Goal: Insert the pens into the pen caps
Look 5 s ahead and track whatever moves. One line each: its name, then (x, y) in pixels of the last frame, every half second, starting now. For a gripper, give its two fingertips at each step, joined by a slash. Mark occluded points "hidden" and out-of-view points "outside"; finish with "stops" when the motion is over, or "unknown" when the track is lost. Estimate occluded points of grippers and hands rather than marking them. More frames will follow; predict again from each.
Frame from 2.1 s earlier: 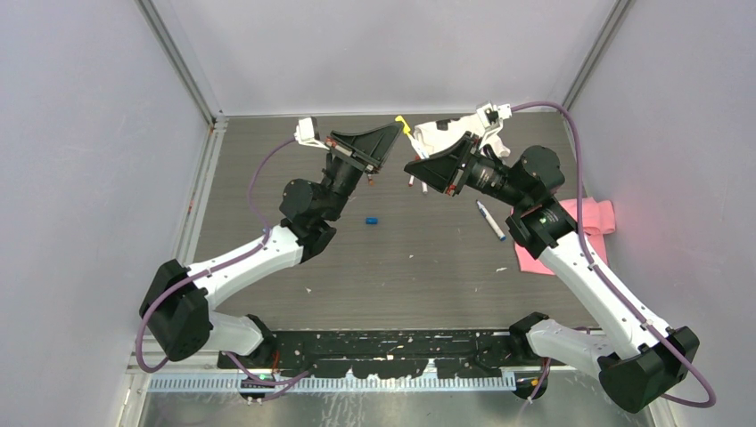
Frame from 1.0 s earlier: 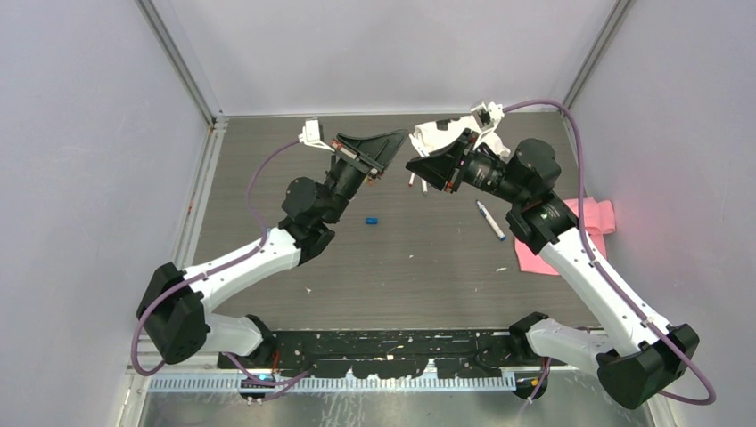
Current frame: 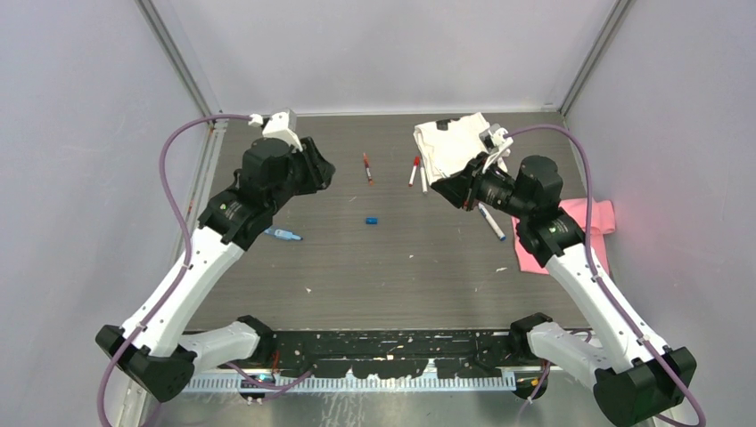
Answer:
yellow pen cap: hidden hidden hidden hidden (210, 216) (210, 216) (210, 216) (212, 219) (232, 217) (297, 231) (353, 244)
white pen with yellow tip: (445, 178) (444, 182) (442, 186) (445, 164) (443, 163) (443, 163) (443, 163) (444, 164) (447, 166) (455, 182) (461, 199)
robot's left gripper: (319, 168)/(333, 165) (278, 187)/(304, 185) (238, 203)/(266, 207) (208, 217)/(229, 219) (204, 203)/(219, 205) (208, 208)/(219, 210) (207, 211)/(216, 213) (214, 216)/(216, 216) (238, 218)/(239, 217) (282, 202)/(283, 202) (360, 241)/(361, 243)
robot's right gripper: (433, 184)/(437, 181) (434, 185)/(438, 182) (432, 197)/(436, 194) (433, 173)/(436, 171) (432, 173)/(435, 172) (432, 174)/(436, 172) (432, 174)/(436, 173) (433, 174)/(436, 173) (437, 174)/(440, 172) (443, 186)/(446, 183) (452, 210)/(455, 206)

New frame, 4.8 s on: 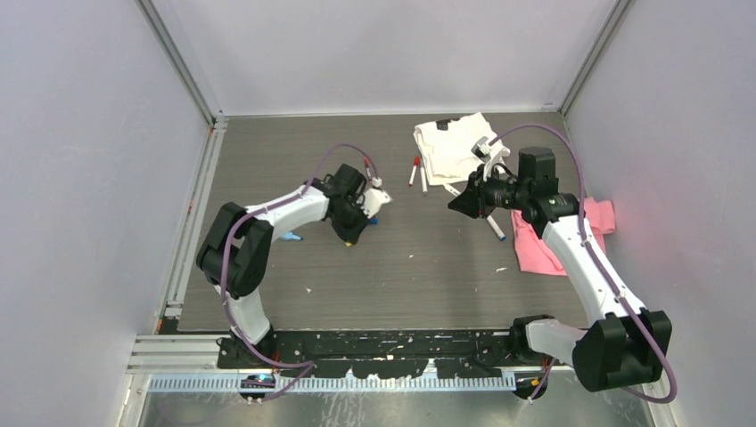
yellow pen cap: (348, 242) hidden (364, 250) stops
white pen with yellow tip: (461, 196) (461, 205) (463, 210) (460, 218) (456, 225) stops
robot's left gripper: (353, 238)/(354, 239) (367, 246)/(369, 250) (365, 234)/(371, 242) (339, 223)/(361, 224) (355, 258)/(363, 243) (363, 260)/(367, 244) (354, 251)/(356, 242) (349, 257)/(353, 244) (360, 260)/(365, 244) (362, 248)/(364, 238) (358, 245)/(364, 235)
robot's right gripper: (449, 205)/(452, 202) (454, 218)/(458, 214) (456, 221)/(460, 217) (454, 229)/(457, 225) (447, 240)/(449, 236) stops

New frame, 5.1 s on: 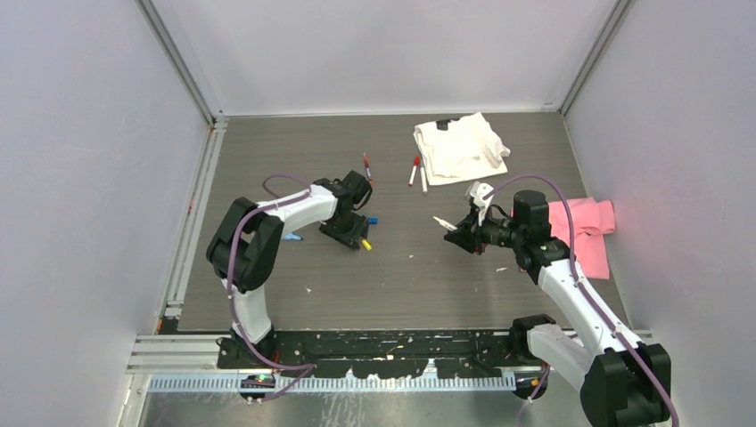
yellow pen cap: (366, 245) (367, 249) (367, 249) (359, 255) (362, 257) stops
white pen with yellow tip: (451, 228) (451, 228) (450, 232) (427, 250) (409, 258) (391, 263) (388, 264) (385, 269) stops
robot's left gripper: (358, 248)/(364, 238) (364, 252)/(368, 247) (366, 250)/(366, 249) (359, 254)/(360, 253) stops
robot's right gripper: (444, 236)/(447, 232) (444, 237)/(447, 233) (442, 241)/(444, 236) (421, 261)/(423, 257) (399, 268)/(401, 266) (385, 274)/(388, 273) (380, 274)/(384, 273) (379, 280)/(382, 279) stops

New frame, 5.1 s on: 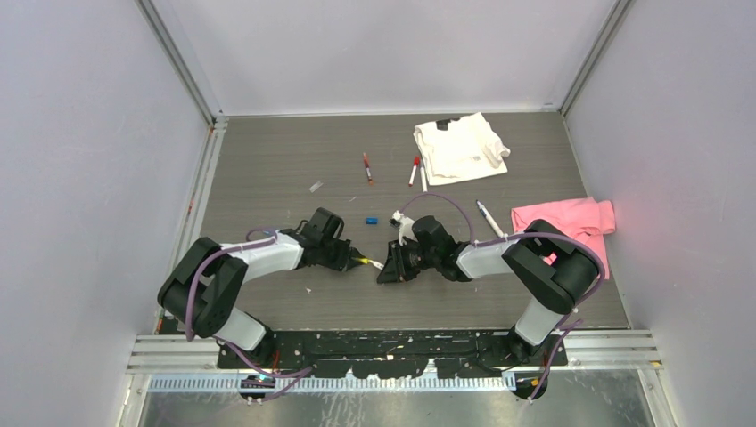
yellow pen cap: (363, 261) (363, 258) (365, 256) (365, 259) (366, 258) (367, 258) (369, 258) (374, 239) (380, 214) (383, 200) (387, 200)
white pen with yellow tip: (384, 269) (384, 269) (384, 269) (383, 268) (383, 267) (382, 267) (384, 265) (387, 249) (392, 227) (397, 213) (401, 211)
robot's left gripper: (361, 260)/(361, 258) (361, 258)/(362, 256) (363, 256)/(363, 255) (362, 259)/(363, 257) (364, 258)/(364, 256) (367, 258)/(367, 257) (368, 258)/(369, 256) (371, 245)/(372, 243) (378, 214)/(379, 212) (382, 196)/(383, 195) (384, 200)/(388, 195)
robot's right gripper: (378, 280)/(381, 279) (378, 280)/(381, 279) (378, 280)/(381, 279) (377, 279)/(381, 278) (377, 279)/(381, 277) (376, 277)/(380, 276) (379, 277)/(382, 274) (383, 265)/(386, 261) (386, 236)/(390, 232) (389, 217)/(393, 212) (390, 215)/(393, 210)

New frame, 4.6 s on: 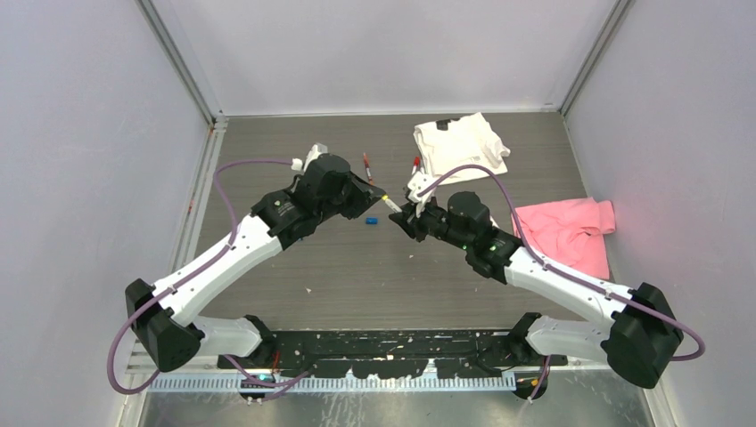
yellow pen cap: (384, 197) (389, 202) (393, 196) (398, 190) (404, 193) (404, 193) (405, 192) (406, 190) (405, 190) (402, 193) (400, 195)
white pen with yellow tip: (398, 210) (402, 211) (406, 208) (412, 206) (417, 209) (417, 209) (417, 207) (417, 205) (415, 205) (412, 208) (409, 211)
robot's left gripper: (381, 196)/(383, 193) (384, 201)/(391, 194) (373, 199)/(388, 186) (374, 189)/(396, 190) (403, 166)/(415, 167) (405, 170)/(415, 170) (406, 175)/(415, 175) (410, 175)/(412, 175) (410, 175)/(412, 175) (404, 178)/(407, 178) (404, 184)/(407, 185)
robot's right gripper: (389, 216)/(393, 211) (390, 213)/(393, 208) (392, 213)/(396, 208) (405, 211)/(408, 206) (407, 215)/(410, 210) (405, 215)/(408, 210) (404, 212)/(408, 207) (404, 210)/(407, 205) (403, 208)/(406, 203) (400, 206)/(403, 201) (396, 216)/(398, 211)

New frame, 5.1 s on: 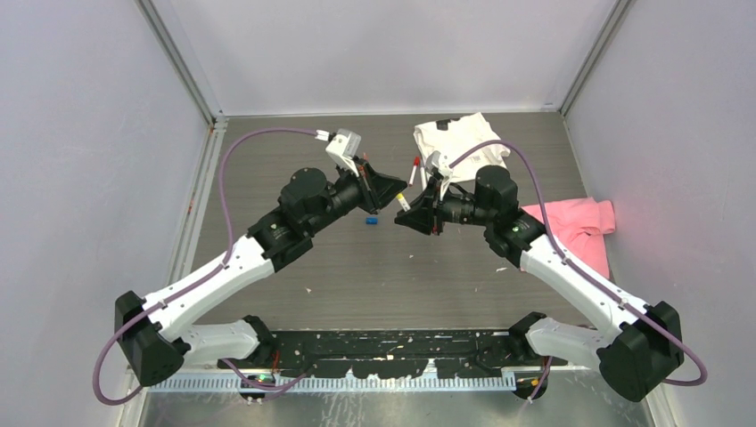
yellow pen cap: (399, 196) (400, 200) (400, 201) (401, 198) (402, 198) (399, 198) (400, 187) (399, 178) (404, 175) (407, 173) hidden
white pen with yellow tip: (409, 211) (410, 215) (411, 216) (412, 212) (414, 213) (413, 216) (417, 203) (418, 192) (422, 190) (424, 189) hidden
robot's left gripper: (404, 185)/(406, 186) (408, 187)/(410, 187) (405, 195)/(407, 195) (405, 191)/(406, 191) (408, 193)/(410, 193) (404, 192)/(405, 193) (400, 181)/(401, 181) (399, 168)/(401, 167) (399, 168)/(405, 165) (402, 169)/(409, 166) (407, 171)/(412, 169)
robot's right gripper: (396, 216)/(398, 211) (402, 217)/(405, 212) (398, 226)/(400, 222) (403, 217)/(405, 213) (403, 218)/(406, 214) (394, 214)/(396, 211) (393, 202)/(395, 198) (392, 190)/(393, 185) (393, 185)/(395, 180) stops

